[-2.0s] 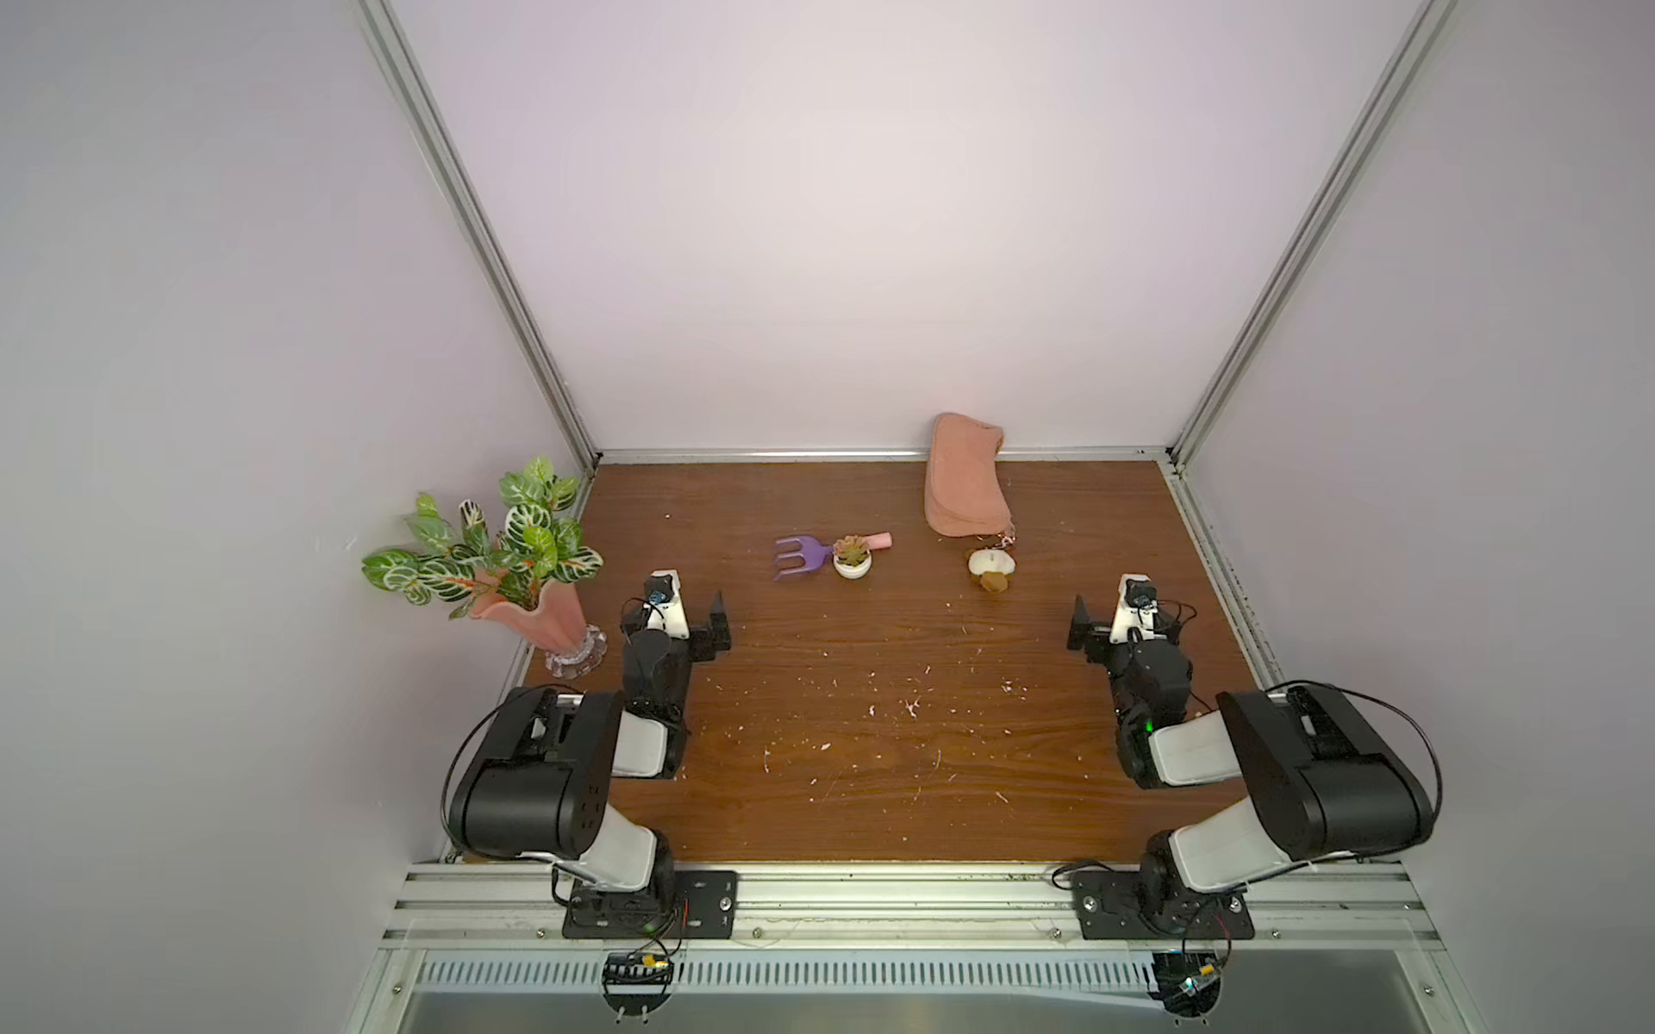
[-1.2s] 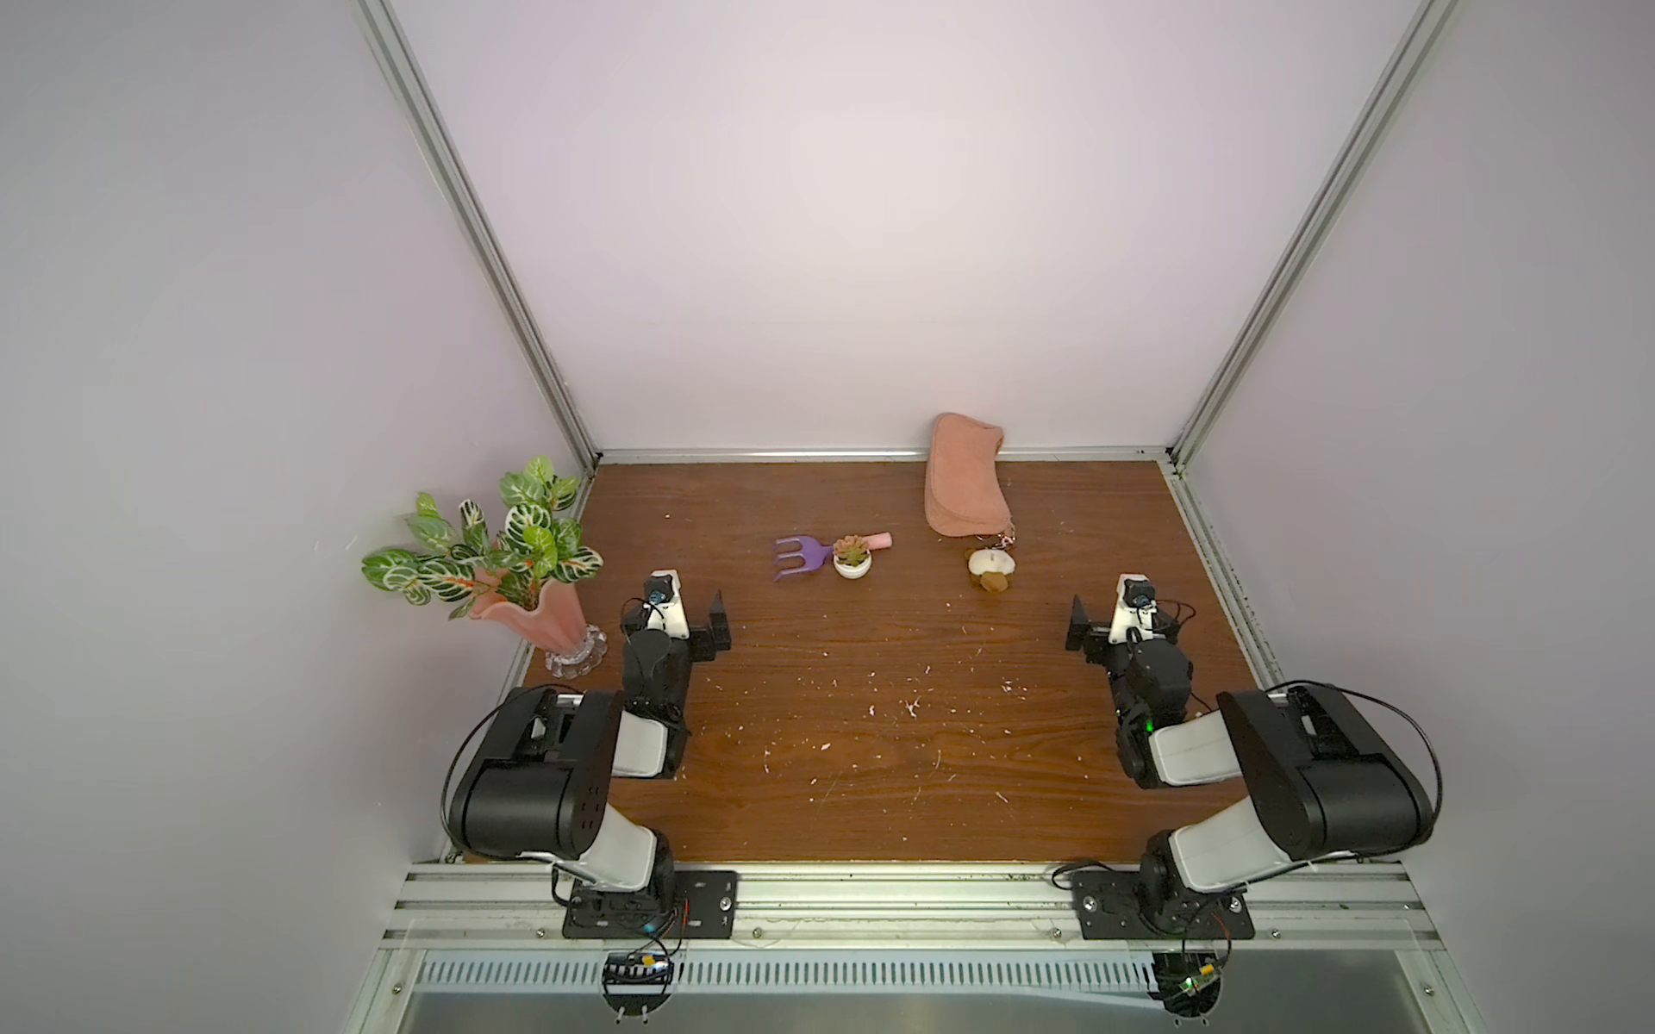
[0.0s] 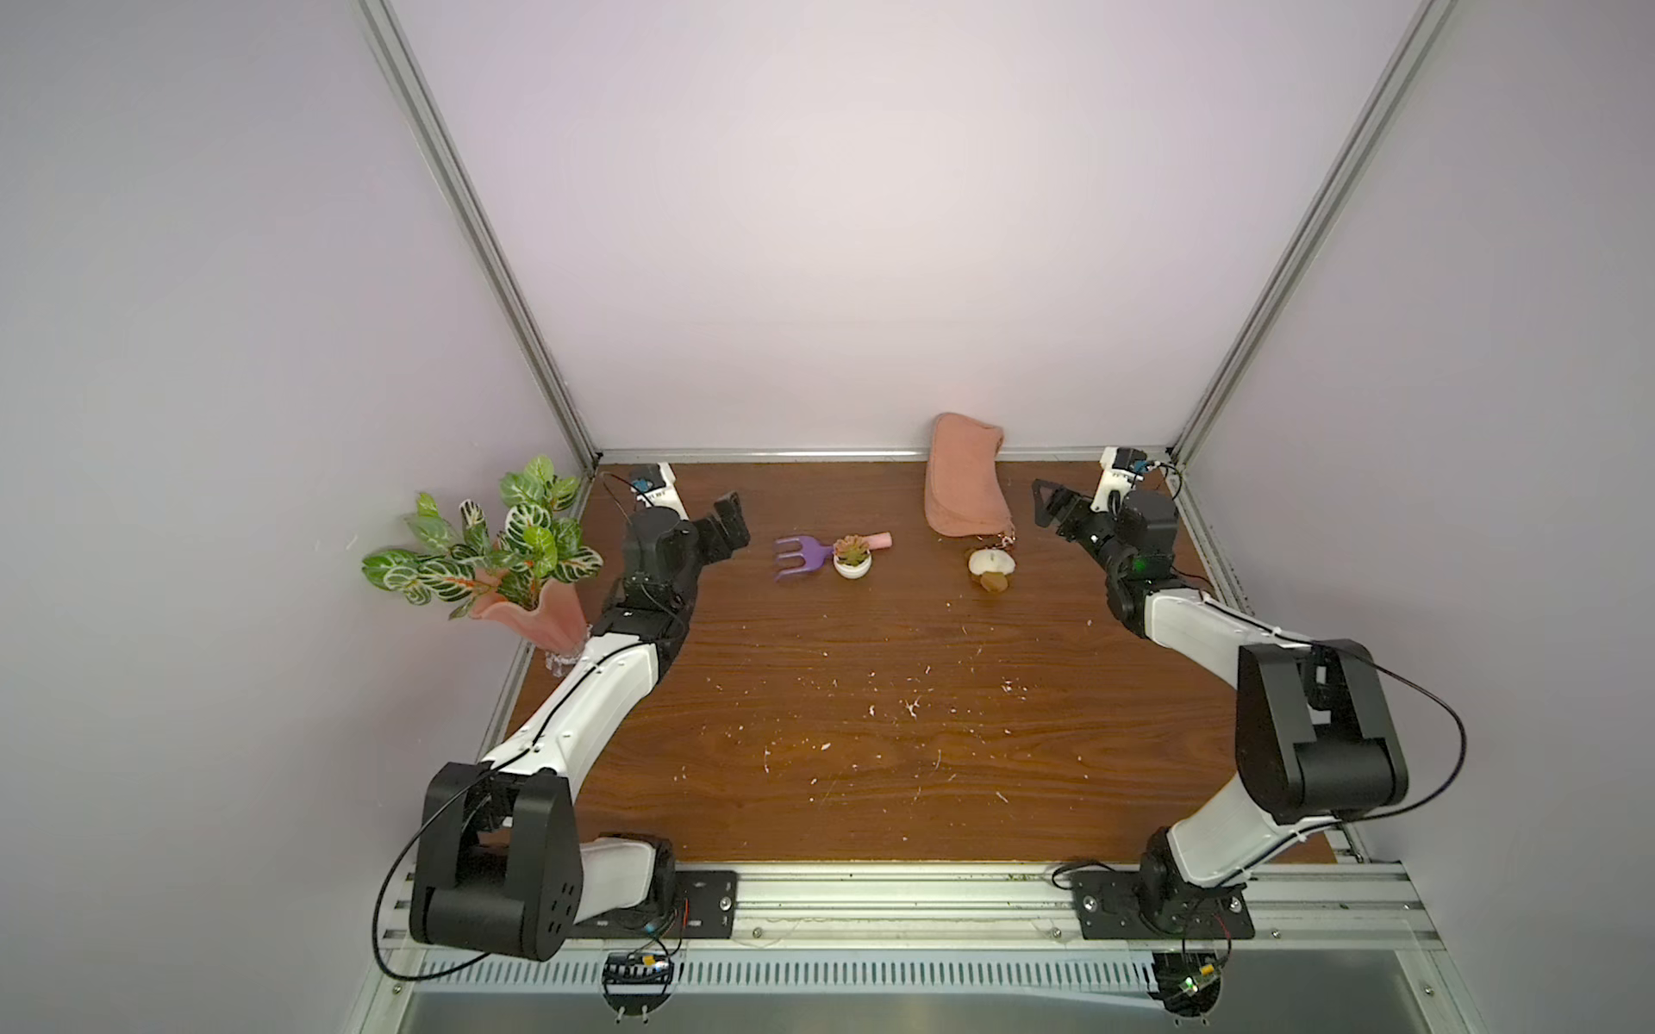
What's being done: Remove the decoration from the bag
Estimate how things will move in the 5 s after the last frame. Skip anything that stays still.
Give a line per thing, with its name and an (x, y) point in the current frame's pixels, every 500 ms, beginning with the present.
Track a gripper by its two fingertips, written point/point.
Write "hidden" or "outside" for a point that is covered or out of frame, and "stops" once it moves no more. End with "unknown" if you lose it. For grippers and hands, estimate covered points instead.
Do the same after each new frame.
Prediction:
pink bag: (965, 478) (965, 478) (965, 478) (959, 476) (968, 484) (992, 540) (936, 601) (881, 640) (869, 668) stops
white and brown plush keychain: (990, 566) (990, 566) (990, 566) (990, 566) (993, 573) (1026, 624) (1001, 663) (958, 696) (952, 707) stops
left gripper: (693, 496)/(734, 494) (758, 507)/(778, 509) (783, 512)/(804, 517) (789, 514)/(809, 517) (789, 510)/(812, 515) (797, 507)/(820, 510) (814, 515)/(835, 520) (823, 542)/(844, 549) (840, 570)/(860, 581) (842, 587)/(861, 604) (838, 605)/(853, 615)
right gripper: (1037, 481)/(1076, 491) (1001, 489)/(1027, 483) (983, 483)/(1009, 478) (980, 496)/(988, 491) (989, 486)/(994, 480) (1009, 527)/(1014, 522) (949, 592)/(955, 586) (888, 653)/(893, 645) (872, 682)/(878, 674) stops

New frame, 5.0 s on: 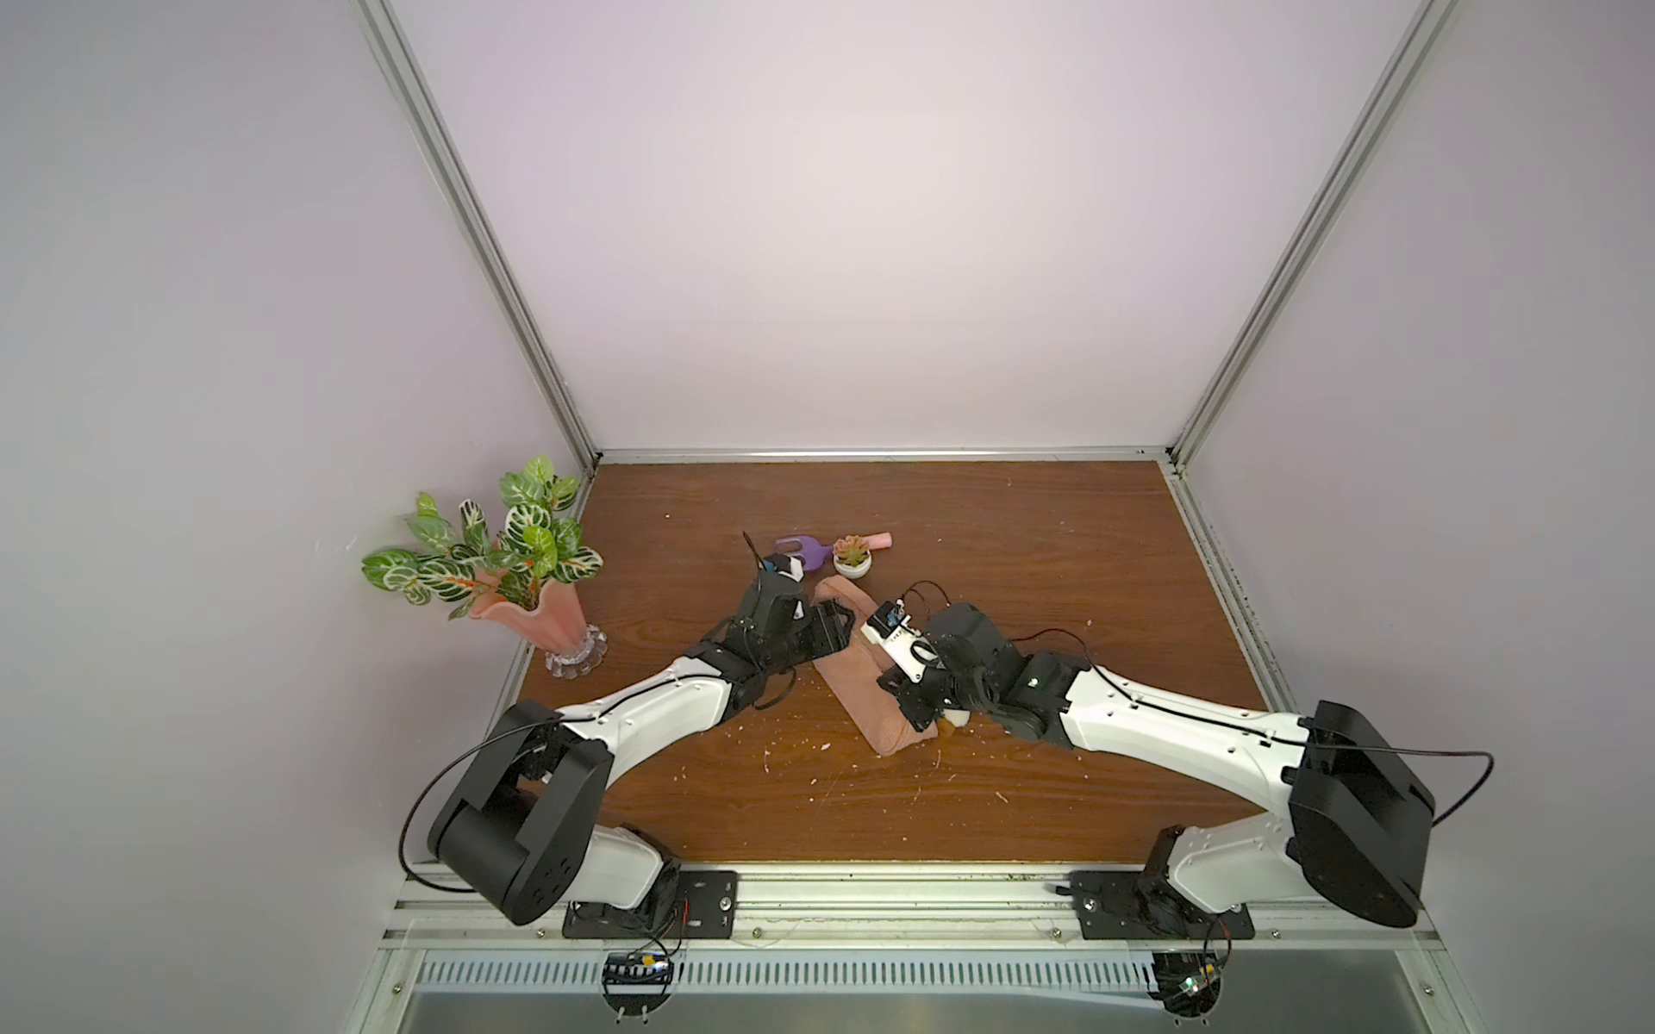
pink bag: (872, 672) (851, 662) (825, 659) stops
left gripper: (838, 605)/(853, 615) (820, 620)/(825, 626) (783, 633)/(791, 641) (783, 619)/(804, 617) (793, 591)/(818, 587) (852, 608)/(883, 609) (886, 628)/(914, 634) (888, 635)/(917, 642) (880, 636)/(906, 641) (855, 630)/(878, 628) (862, 617)/(890, 609)
right gripper: (877, 682)/(882, 675) (871, 675)/(877, 667) (843, 667)/(851, 659) (839, 640)/(867, 647) (885, 614)/(917, 625) (927, 632)/(958, 641) (941, 653)/(972, 657) (939, 675)/(970, 676) (929, 681)/(963, 682) (912, 665)/(946, 673) (909, 648)/(940, 659)

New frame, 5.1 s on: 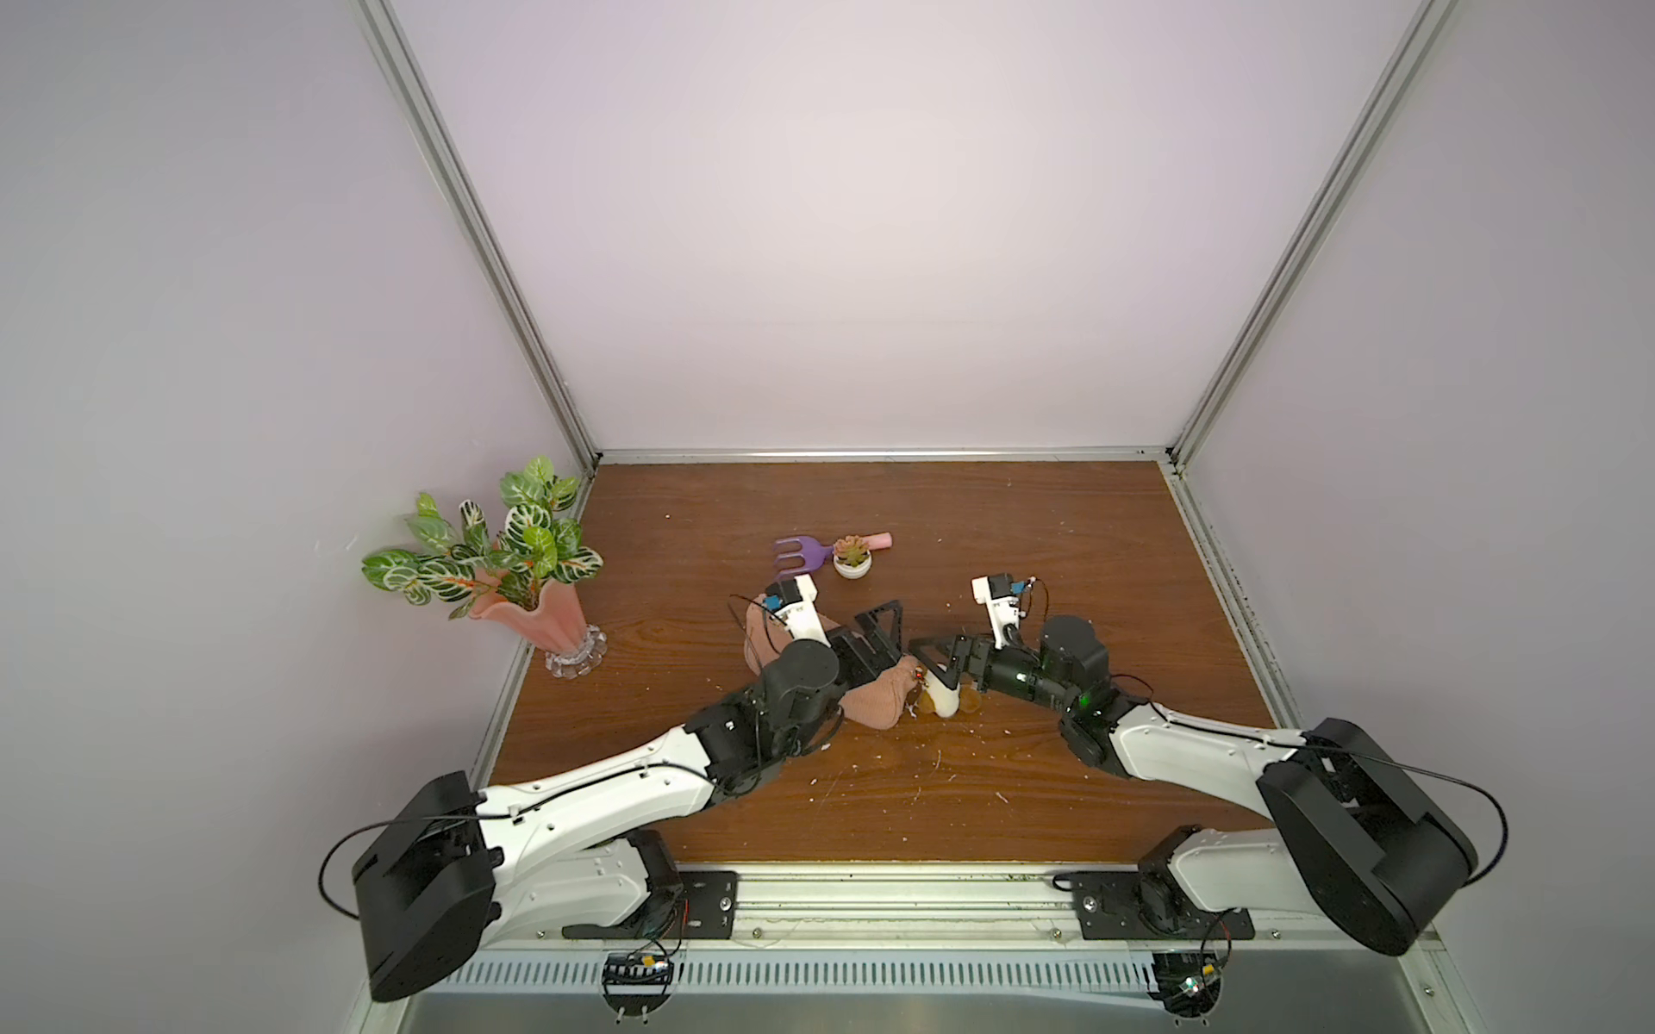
left gripper: (869, 613)/(900, 602) (884, 631)/(909, 643) (889, 632)/(909, 651) (887, 617)/(905, 641) stops

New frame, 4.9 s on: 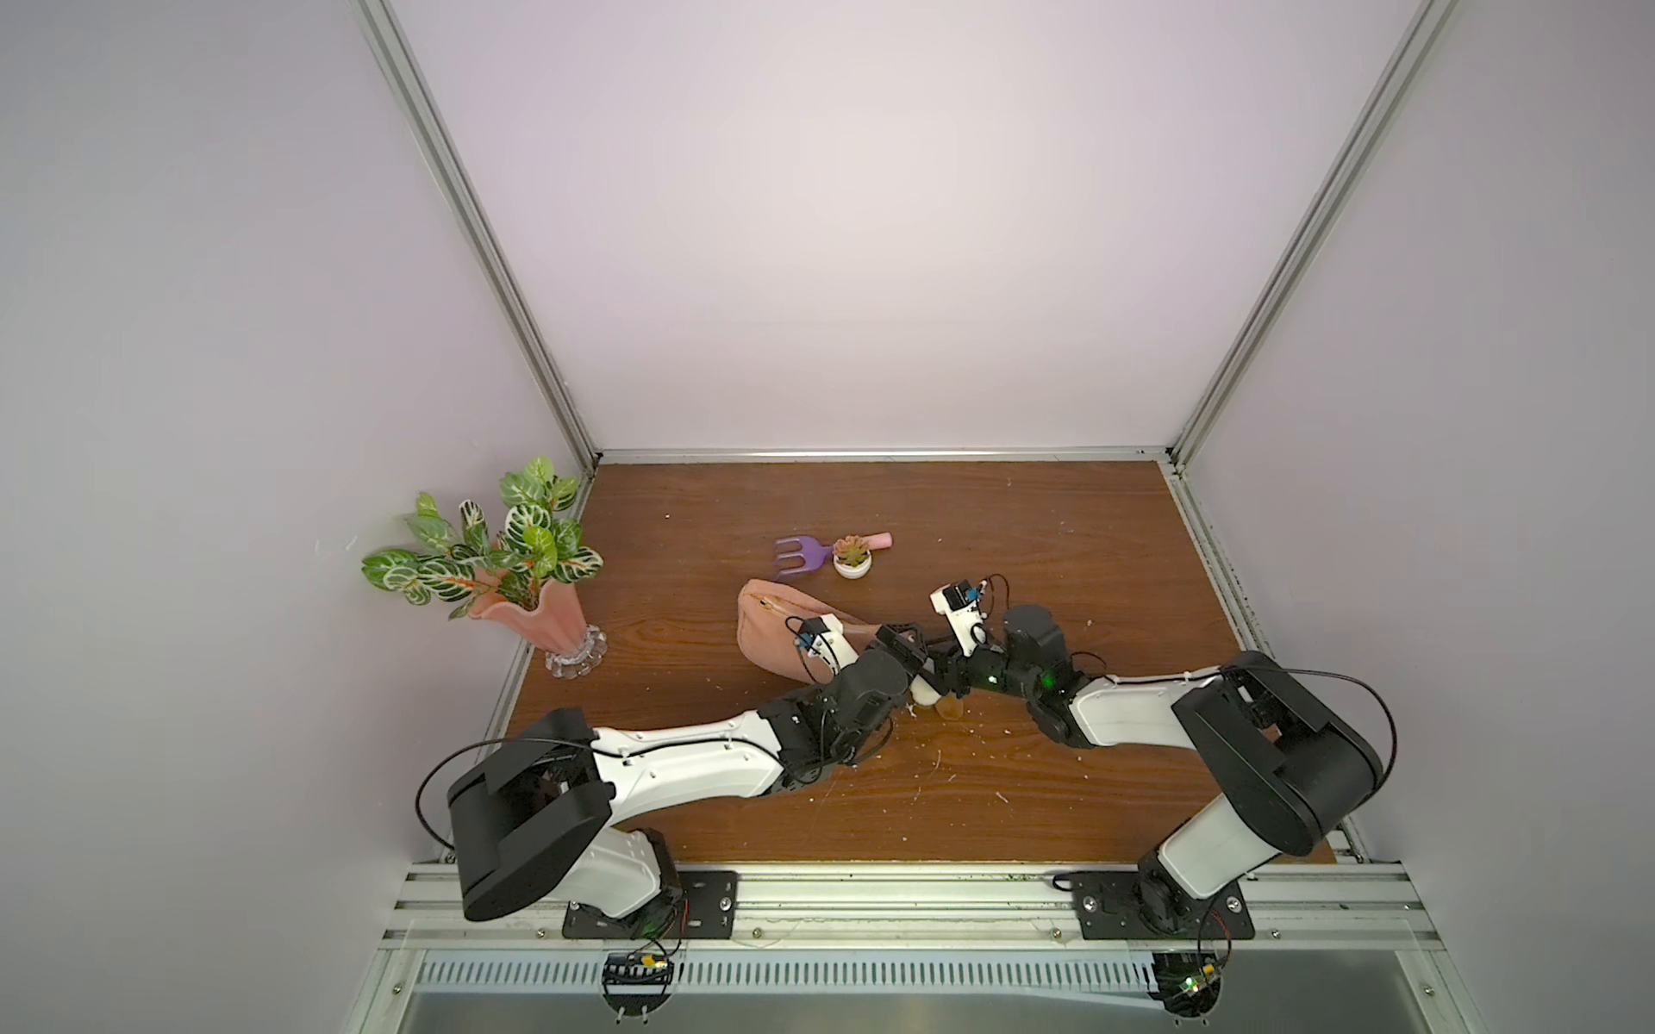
pink bag: (815, 638) (815, 638) (821, 635) (825, 631) (818, 624) (811, 617) (804, 607) stops
white and brown plush keychain: (928, 682) (928, 682) (930, 678) (929, 683) (910, 691) (892, 698) (895, 692) (905, 688) stops
left gripper: (895, 626)/(913, 633) (895, 623)/(913, 631) (904, 614)/(924, 617) (897, 611)/(915, 614) (862, 608)/(882, 612) (833, 607)/(854, 612) (872, 633)/(893, 638) (882, 630)/(899, 638) stops
right gripper: (902, 649)/(913, 649) (900, 644)/(910, 644) (913, 644)/(923, 644) (912, 653)/(923, 652) (891, 664)/(901, 661) (873, 674)/(883, 669) (895, 662)/(905, 656) (900, 659)/(910, 654) stops

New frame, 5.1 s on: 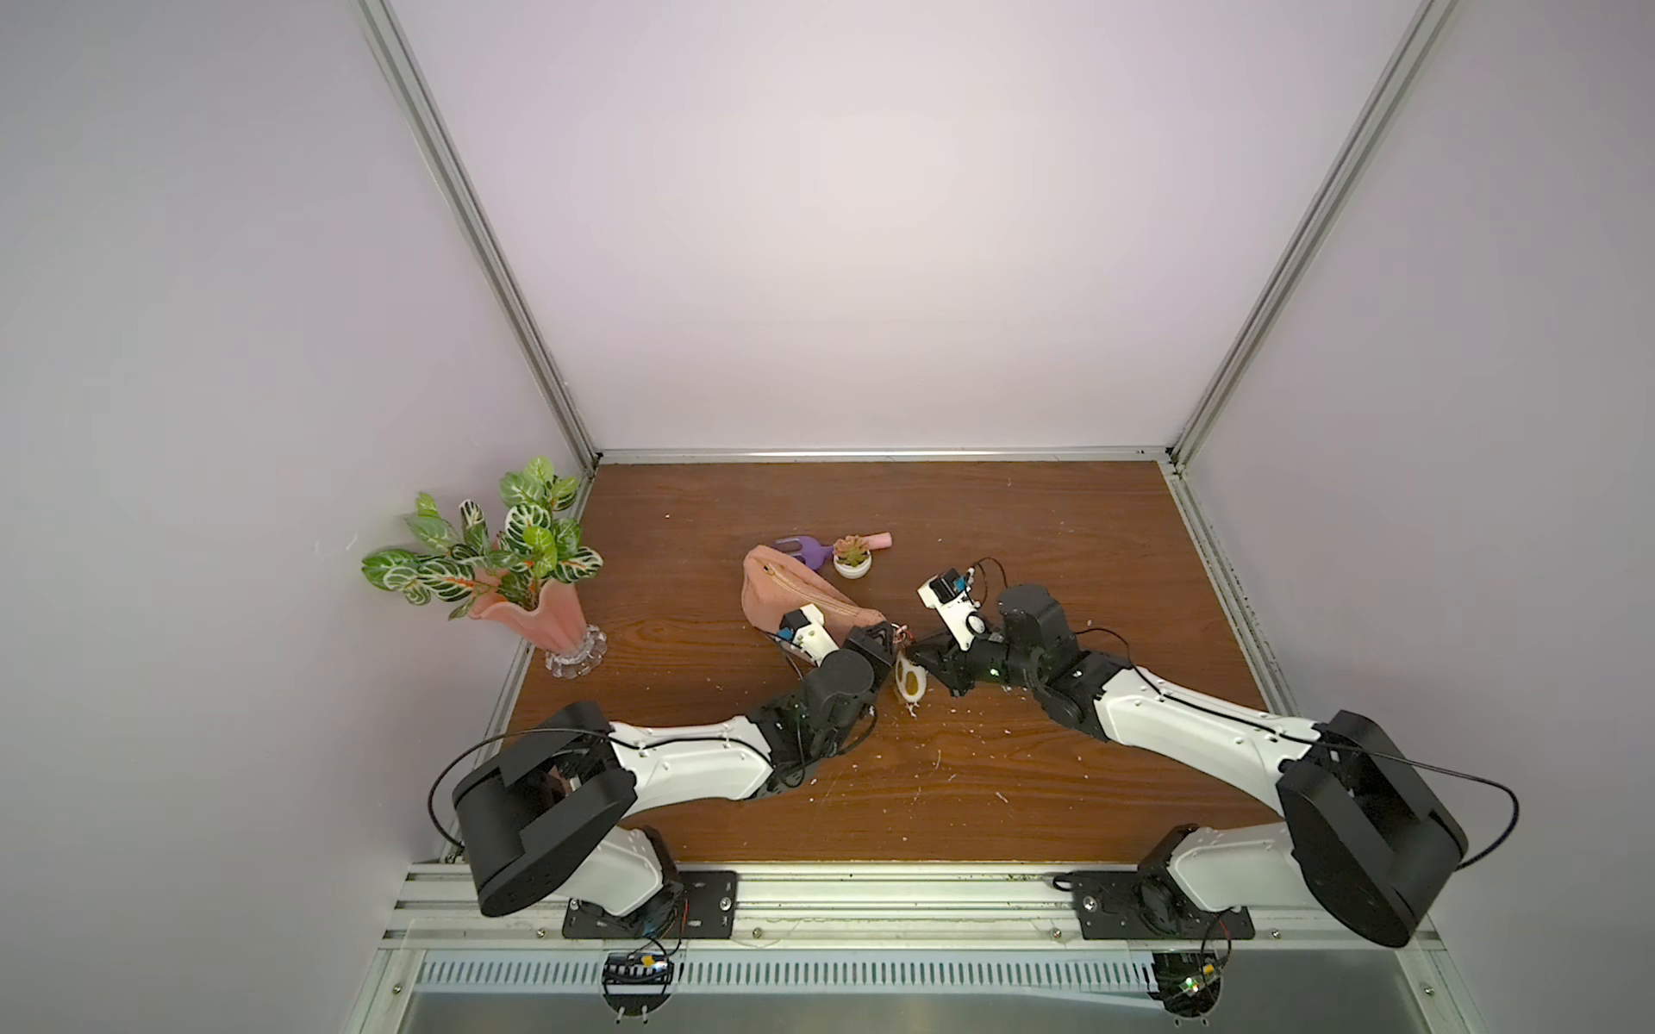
right gripper: (905, 649)/(918, 646) (926, 662)/(962, 654) (890, 688)/(926, 677) (886, 671)/(909, 665) (884, 677)/(897, 672) (879, 686)/(892, 677) (909, 659)/(934, 644) (940, 661)/(984, 634) (921, 665)/(972, 643) (909, 658)/(947, 658) (890, 654)/(923, 654)

